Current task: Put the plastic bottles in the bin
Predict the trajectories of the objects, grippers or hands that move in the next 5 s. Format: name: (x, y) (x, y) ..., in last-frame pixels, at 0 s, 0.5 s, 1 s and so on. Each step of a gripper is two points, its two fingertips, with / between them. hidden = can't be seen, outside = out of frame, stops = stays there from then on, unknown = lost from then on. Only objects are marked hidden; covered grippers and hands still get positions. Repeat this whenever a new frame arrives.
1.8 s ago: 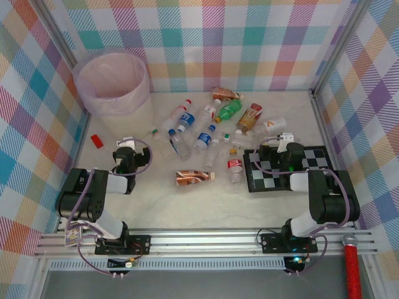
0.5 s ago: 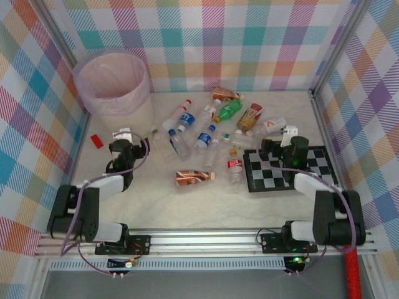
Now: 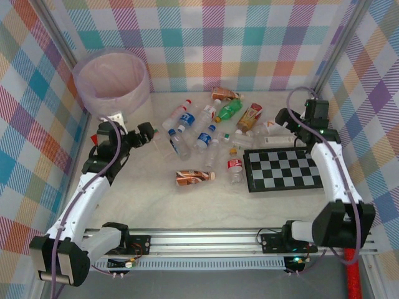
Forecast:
clear bottle with white and orange label: (268, 128) (268, 128) (268, 127) (268, 126) (272, 119) (263, 122) (232, 139) (219, 144) (218, 142) (205, 119) (154, 76)
robot's left gripper: (128, 133)/(149, 126) (142, 152)/(160, 144) (143, 153)/(160, 145) (143, 151)/(161, 143) (144, 147)/(161, 139) (162, 141)/(178, 137) (199, 147)/(212, 148) (208, 152)/(220, 152) (212, 151)/(220, 151) (205, 143)/(213, 142) (149, 78)/(158, 75)
robot's right gripper: (282, 117)/(302, 128) (279, 112)/(291, 126) (270, 119)/(283, 133) (269, 118)/(281, 131) (273, 119)/(282, 128) (274, 98)/(285, 105) (221, 132)/(231, 136) (214, 131)/(223, 135) (213, 129)/(223, 134) (234, 118)/(249, 127) (244, 146)/(261, 155)

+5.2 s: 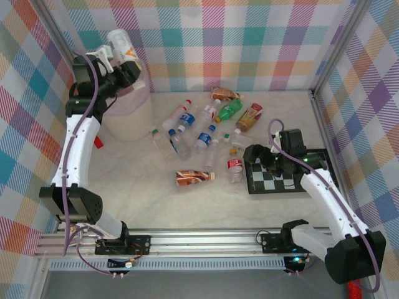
clear bottle with white and orange label: (127, 57) (106, 57) (113, 72) hidden hidden hidden hidden hidden hidden hidden hidden
clear square bottle with cream label: (281, 143) (281, 143) (281, 143) (281, 143) (281, 143) (281, 143) (281, 143) (281, 142) (280, 141) (283, 131) (240, 127)
robot's left gripper: (127, 72)/(136, 67) (105, 72)/(115, 66) (109, 90)/(122, 85) (107, 92)/(128, 85) (90, 71)/(115, 65) (116, 107)/(141, 105) (137, 134)/(159, 132) (139, 134)/(162, 133) (140, 134)/(163, 133) (149, 135)/(170, 134) (183, 137)/(197, 137)
robot's right gripper: (245, 156)/(262, 165) (250, 163)/(267, 173) (255, 164)/(273, 175) (270, 139)/(287, 156) (292, 128)/(301, 147) (290, 131)/(299, 148) (289, 134)/(297, 150) (287, 131)/(295, 146) (283, 135)/(290, 147) (288, 126)/(294, 135) (240, 107)/(250, 113)

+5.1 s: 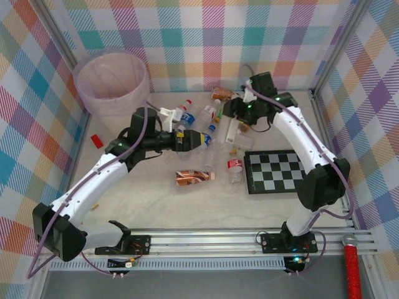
clear square bottle with cream label: (229, 126) (220, 129) (212, 131) (210, 125) (182, 102) (113, 54) (110, 61) hidden hidden hidden hidden
robot's left gripper: (190, 138)/(204, 139) (199, 143)/(216, 145) (205, 142)/(216, 143) (206, 142)/(215, 144) (187, 107)/(196, 108) (110, 65)/(121, 62) (101, 65)/(111, 62) (110, 88)/(120, 85) (111, 95)/(126, 91) (104, 90)/(126, 85) (93, 81)/(120, 76)
robot's right gripper: (225, 113)/(235, 117) (207, 125)/(217, 130) (206, 125)/(215, 129) (209, 119)/(225, 128) (235, 130)/(255, 139) (235, 158)/(254, 165) (229, 162)/(248, 170) (231, 161)/(250, 169) (232, 160)/(252, 167) (233, 149)/(254, 158) (247, 120)/(266, 132)

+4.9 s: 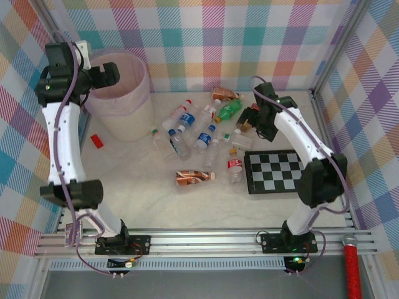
amber bottle with red and gold label: (249, 118) (249, 118) (250, 119) (251, 119) (256, 113) (240, 125) (218, 139) (213, 141) (213, 140) (199, 112) (149, 79)
robot's left gripper: (88, 77)/(114, 72) (145, 127)/(167, 126) (163, 152)/(183, 150) (162, 151)/(181, 150) (167, 151)/(185, 149) (194, 143)/(209, 144) (204, 146)/(220, 148) (211, 145)/(222, 147) (211, 145)/(222, 146) (201, 124)/(213, 128) (144, 85)/(157, 84)
robot's right gripper: (245, 123)/(264, 135) (248, 113)/(264, 126) (247, 109)/(261, 122) (251, 112)/(260, 120) (257, 108)/(266, 116) (237, 109)/(248, 114) (213, 130)/(223, 134) (207, 130)/(217, 135) (208, 127)/(226, 134) (232, 130)/(252, 135) (235, 162)/(255, 165)

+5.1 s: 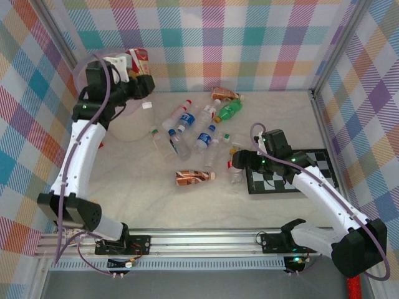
amber bottle with red and gold label: (141, 75) (124, 62) (121, 73) (123, 82) (125, 90) stops
clear bottle with red label and yellow cap: (235, 167) (235, 167) (235, 167) (235, 167) (235, 167) (231, 164) (226, 160) (221, 156) (217, 151) (214, 147) (210, 143)
robot's left gripper: (139, 82)/(151, 80) (120, 67)/(131, 62) (114, 80)/(126, 75) (113, 89)/(132, 83) (105, 81)/(128, 76) (109, 84)/(135, 80) (160, 131)/(173, 122) (183, 139)/(193, 130) (201, 148)/(211, 141) (209, 148)/(216, 145) (208, 146)/(215, 142)
robot's right gripper: (234, 161)/(254, 165) (233, 169)/(252, 173) (235, 169)/(254, 173) (238, 168)/(257, 173) (231, 173)/(252, 176) (225, 174)/(244, 174) (226, 174)/(239, 174) (221, 166)/(231, 165) (207, 163)/(214, 160) (205, 161)/(212, 157) (205, 163)/(220, 156)

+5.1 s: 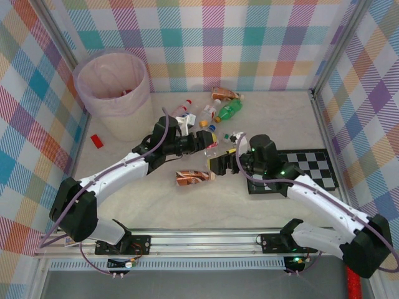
clear bottle with red label and yellow cap: (209, 142) (178, 120) (146, 98) (115, 77) hidden hidden hidden hidden hidden hidden hidden
clear bottle with green neck band: (238, 140) (238, 140) (238, 140) (238, 140) (238, 140) (238, 140) (238, 140) (238, 140) (238, 140) (239, 135) (239, 131)
robot's left gripper: (208, 142)/(215, 139) (164, 91)/(173, 88) (108, 59)/(118, 53) (108, 78)/(119, 72) (113, 93)/(124, 88) (110, 93)/(129, 87) (98, 76)/(120, 70) (113, 85)/(139, 82) (142, 124)/(167, 125) (145, 136)/(169, 136) (157, 136)/(178, 136)
robot's right gripper: (209, 161)/(224, 154) (214, 163)/(230, 158) (212, 167)/(228, 164) (214, 168)/(231, 166) (218, 168)/(237, 168) (220, 169)/(239, 171) (226, 145)/(245, 157) (237, 135)/(244, 155) (236, 131)/(239, 151) (241, 135)/(242, 148) (242, 118)/(247, 129)

